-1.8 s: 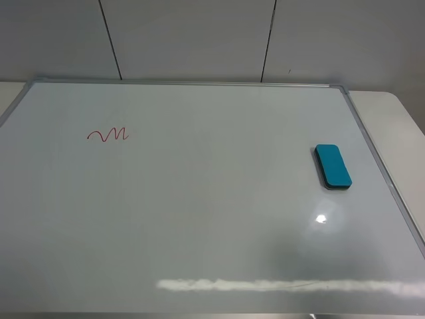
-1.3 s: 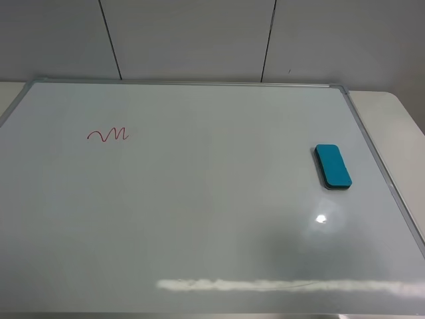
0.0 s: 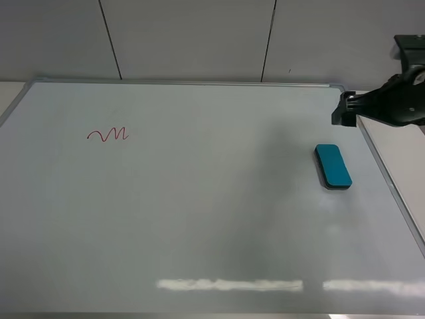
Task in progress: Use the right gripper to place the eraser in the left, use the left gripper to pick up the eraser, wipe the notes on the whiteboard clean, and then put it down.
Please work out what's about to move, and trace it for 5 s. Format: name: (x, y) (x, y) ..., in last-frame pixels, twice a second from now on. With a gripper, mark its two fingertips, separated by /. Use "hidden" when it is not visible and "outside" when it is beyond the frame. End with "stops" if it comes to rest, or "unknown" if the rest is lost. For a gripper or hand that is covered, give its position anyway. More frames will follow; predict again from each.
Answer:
teal whiteboard eraser: (333, 167) (333, 167) (333, 167) (333, 167) (332, 167) (291, 163) (223, 171) (161, 179) (98, 188) (69, 192) (70, 191)
right gripper: (345, 125)/(380, 122) (322, 138)/(349, 137) (323, 150)/(335, 151) (326, 163)/(331, 164) (323, 168)/(328, 169) (283, 165)/(287, 166) (217, 172)/(222, 172) (154, 180)/(159, 180) (91, 188)/(96, 188) (63, 170)/(69, 169) (68, 126)/(74, 127)

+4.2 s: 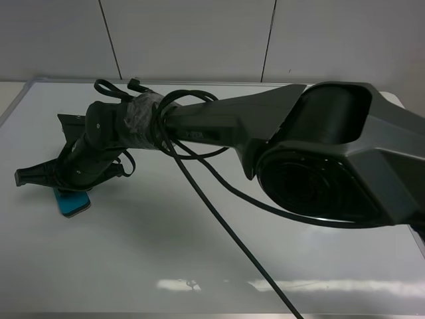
right gripper: (61, 192)/(66, 191) (65, 149)/(71, 149) (70, 106)/(77, 106) (176, 88)/(189, 89) (303, 81)/(328, 76) outside outside outside outside outside outside

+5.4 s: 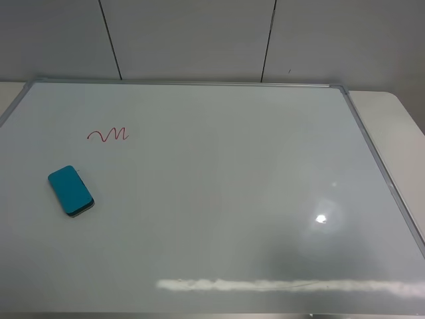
left gripper: outside outside outside outside (0, 138)/(13, 120) (0, 164)/(43, 146) (6, 177)/(69, 159) (21, 185)/(82, 165) (36, 192)/(93, 170) (42, 198)/(98, 176) (44, 198)/(96, 178)

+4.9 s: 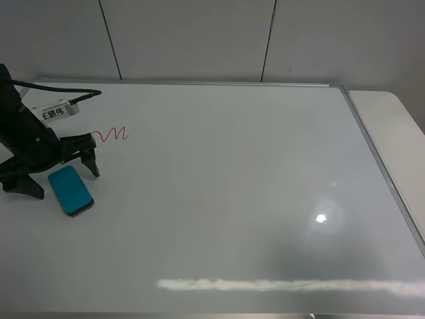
teal whiteboard eraser: (70, 191) (69, 192) (68, 189) (62, 165) (53, 127) (65, 131) (74, 134) (92, 138) (121, 144) (127, 146) (117, 144)
left gripper: (42, 198)/(98, 176) (48, 198)/(90, 182) (52, 193)/(83, 183) (46, 168)/(79, 161) (38, 128)/(71, 127) (50, 130)/(80, 130) (61, 132)/(88, 134) (80, 136)/(106, 140) (110, 141)/(135, 146) (116, 142)/(141, 148) (107, 140)/(132, 146)

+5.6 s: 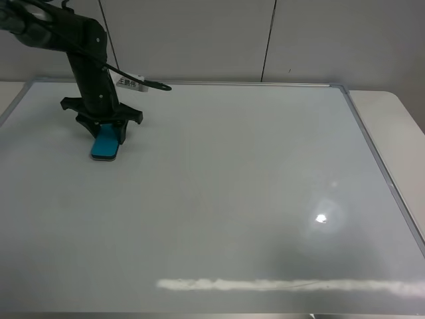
teal whiteboard eraser: (106, 142) (137, 146) (93, 133) (86, 135) (142, 155) (175, 157) (165, 147) (150, 163) (159, 174) (174, 178) (174, 178)
left gripper: (96, 138)/(122, 144) (127, 141)/(152, 148) (81, 131)/(107, 135) (74, 134)/(100, 138) (132, 151)/(157, 158) (165, 152)/(192, 161) (155, 141)/(183, 149) (139, 158)/(168, 164) (129, 162)/(168, 169) (119, 156)/(168, 165) (64, 119)/(123, 122)

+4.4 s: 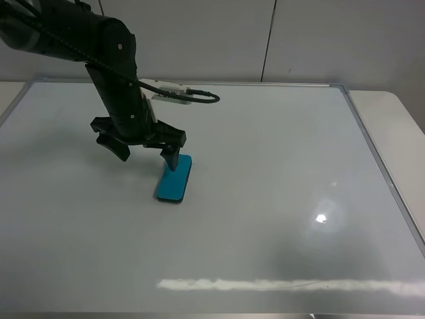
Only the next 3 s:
left gripper: (126, 160)/(173, 170) (71, 124)/(128, 127) outside outside outside outside outside

